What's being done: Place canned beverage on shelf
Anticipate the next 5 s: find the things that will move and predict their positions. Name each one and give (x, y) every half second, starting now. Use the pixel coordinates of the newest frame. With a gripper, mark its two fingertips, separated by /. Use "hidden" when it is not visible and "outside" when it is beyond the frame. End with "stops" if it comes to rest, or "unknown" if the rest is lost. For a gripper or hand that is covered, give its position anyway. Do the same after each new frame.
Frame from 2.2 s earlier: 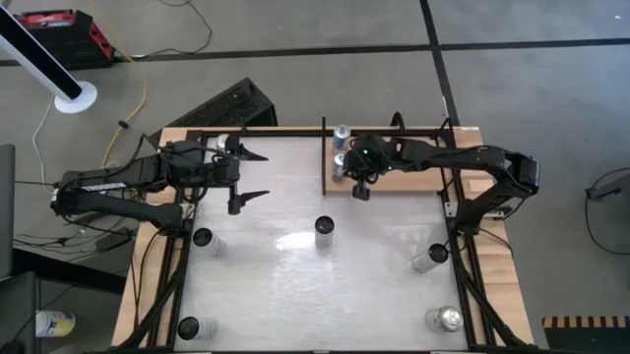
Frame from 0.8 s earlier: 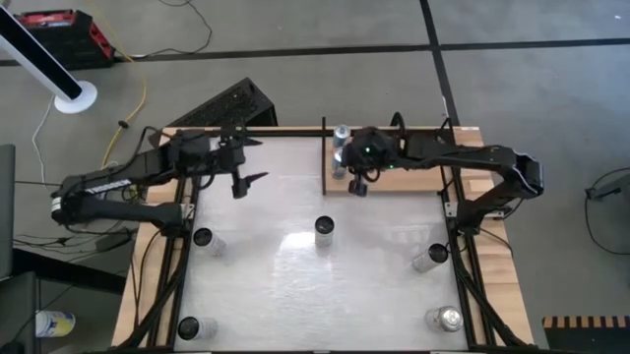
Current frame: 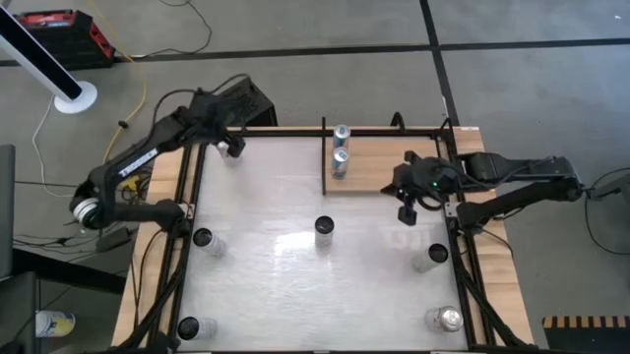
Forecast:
silver Diet Coke can: (227, 150) (227, 150) (227, 150) (242, 141) (270, 129) (328, 127) (368, 141) (372, 155) (368, 167) stops
robot's left gripper: (226, 127)/(243, 141) (218, 137)/(236, 148) (221, 140)/(235, 152) (227, 128)/(239, 139) (260, 118)/(270, 134) (316, 111)/(324, 131) (367, 130)/(370, 149) (373, 147)/(375, 165) (367, 156)/(367, 174) stops
robot's right gripper: (381, 192)/(381, 192) (383, 203)/(383, 202) (389, 203)/(389, 202) (393, 204)/(393, 203) (391, 204)/(391, 203) (391, 201)/(391, 200) (401, 188)/(401, 187) (401, 188)/(401, 188) (398, 177)/(398, 176) stops

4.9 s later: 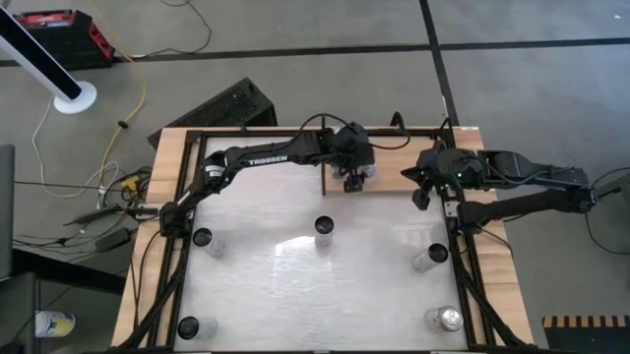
silver Diet Coke can: (365, 167) (368, 170) (369, 171) (370, 172) (370, 173) (369, 171) (366, 162) (364, 156) (364, 150) (364, 143) (364, 141)
robot's left gripper: (368, 154)/(369, 175) (371, 159)/(371, 179) (373, 158)/(373, 179) (376, 148)/(377, 173) (318, 138)/(322, 162) (283, 142)/(293, 166) (280, 140)/(288, 164) (279, 140)/(286, 165) (276, 136)/(284, 160) stops
robot's right gripper: (401, 174)/(401, 173) (401, 174)/(401, 173) (400, 175)/(400, 175) (400, 184)/(400, 184) (385, 196)/(385, 195) (370, 185)/(370, 185) (367, 166)/(367, 166) (358, 166)/(359, 166) (361, 161)/(361, 160) (364, 152)/(364, 151) (364, 151)/(364, 151)

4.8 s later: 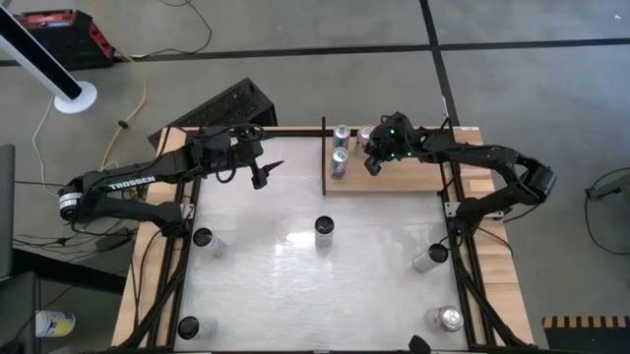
robot's left gripper: (276, 137)/(283, 160) (275, 138)/(283, 162) (279, 146)/(284, 170) (284, 149)/(286, 175) stops
robot's right gripper: (364, 151)/(364, 151) (363, 149)/(363, 149) (359, 193)/(360, 192) (395, 282)/(395, 282) (436, 326)/(437, 325) (448, 324)/(458, 320) (441, 319)/(460, 308) (446, 322)/(465, 311) (449, 327)/(467, 316) (450, 325)/(467, 313) (449, 316)/(467, 306)

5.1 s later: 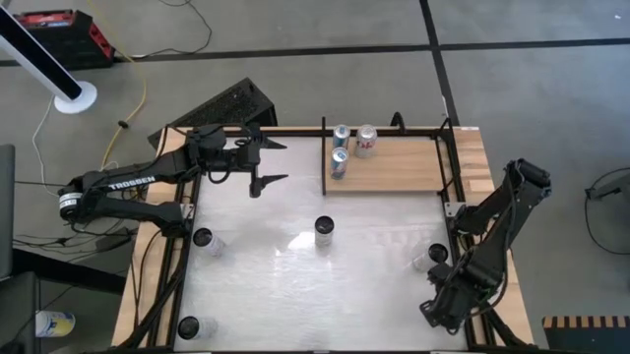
robot's right gripper: (447, 321)/(466, 312) (444, 326)/(462, 317) (450, 324)/(469, 315) (450, 323)/(470, 314) (449, 325)/(468, 316) (445, 324)/(466, 316) (440, 326)/(466, 315) (442, 324)/(469, 314) (439, 326)/(463, 314) (438, 326)/(459, 315) (414, 297)/(432, 282)

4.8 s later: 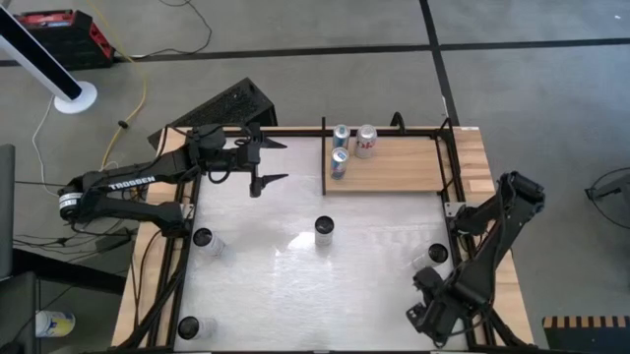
silver Diet Coke can: hidden (388, 251) (383, 217) (377, 183) (374, 165) (374, 169) stops
robot's left gripper: (287, 147)/(289, 173) (289, 147)/(291, 173) (290, 143)/(293, 168) (276, 134)/(281, 160) (275, 134)/(280, 160) (275, 134)/(280, 160) (275, 134)/(280, 160) (275, 132)/(280, 158) (274, 132)/(280, 157) (274, 139)/(279, 163) (274, 139)/(279, 163)
robot's right gripper: (425, 316)/(445, 304) (394, 259)/(407, 239) (388, 205)/(395, 184) (386, 172)/(391, 153) (384, 175)/(387, 155) (383, 177)/(387, 156) (389, 179)/(393, 156) (398, 173)/(406, 152) (403, 171)/(409, 162) (394, 168)/(394, 168) (385, 171)/(385, 171)

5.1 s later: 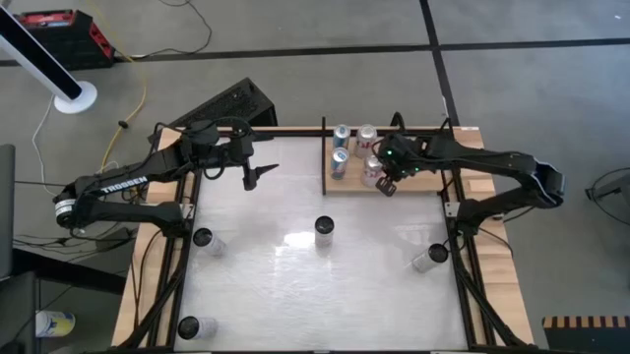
robot's left gripper: (274, 139)/(279, 163) (274, 138)/(279, 163) (274, 138)/(279, 163) (274, 138)/(279, 163) (275, 137)/(280, 162) (293, 162)/(290, 187) (312, 204)/(306, 229) (333, 217)/(328, 243) (334, 213)/(331, 237) (330, 214)/(327, 237) (323, 216)/(319, 239)
robot's right gripper: (384, 172)/(384, 172) (380, 176)/(380, 176) (379, 175)/(380, 174) (378, 172)/(378, 172) (378, 182)/(378, 182) (377, 203)/(378, 203) (378, 211)/(378, 210) (381, 220)/(381, 218) (381, 221)/(381, 220) (378, 221)/(378, 220) (375, 220)/(375, 219)

